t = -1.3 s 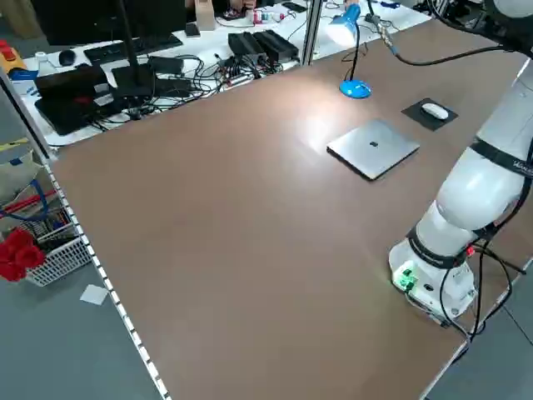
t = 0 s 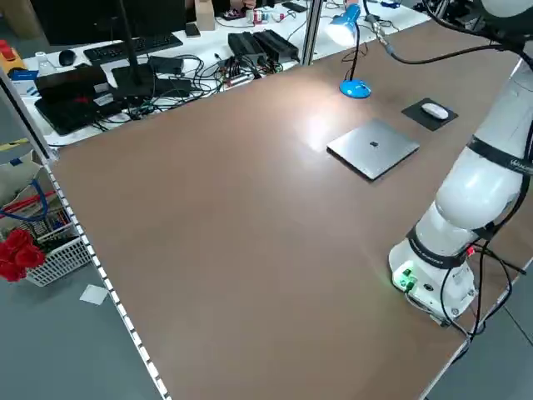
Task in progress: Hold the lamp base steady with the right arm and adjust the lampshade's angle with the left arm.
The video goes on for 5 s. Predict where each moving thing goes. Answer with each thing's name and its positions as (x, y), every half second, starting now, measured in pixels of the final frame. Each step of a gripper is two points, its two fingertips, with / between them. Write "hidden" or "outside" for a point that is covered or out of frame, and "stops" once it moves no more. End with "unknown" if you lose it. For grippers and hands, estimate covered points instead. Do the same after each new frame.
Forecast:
left gripper: outside outside outside outside outside outside outside (346, 4)/(365, 3) (344, 10)/(364, 9) (342, 15)/(363, 14) (341, 19)/(361, 18)

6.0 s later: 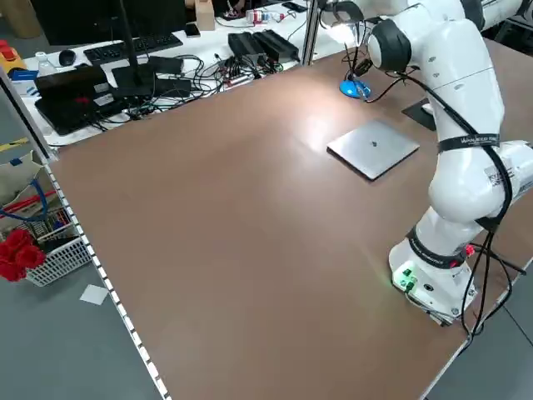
blue lampshade: (345, 24) (345, 25) (345, 25) (345, 25) (345, 25) (345, 26) (345, 27) (344, 29) (347, 30) (351, 32) (357, 34)

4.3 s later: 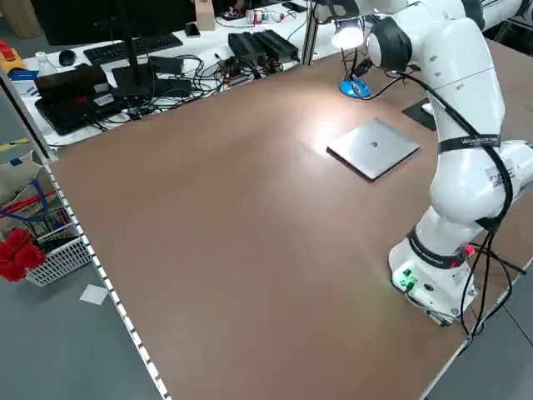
blue lampshade: (349, 31) (355, 33) (360, 35) (364, 36) stops
left gripper: (340, 28)/(360, 26) (345, 29)/(365, 27) (350, 30)/(370, 27) (353, 31)/(374, 28) (356, 33)/(376, 29) (354, 28)/(379, 24) (353, 23)/(381, 19) (352, 19)/(382, 15) outside outside outside

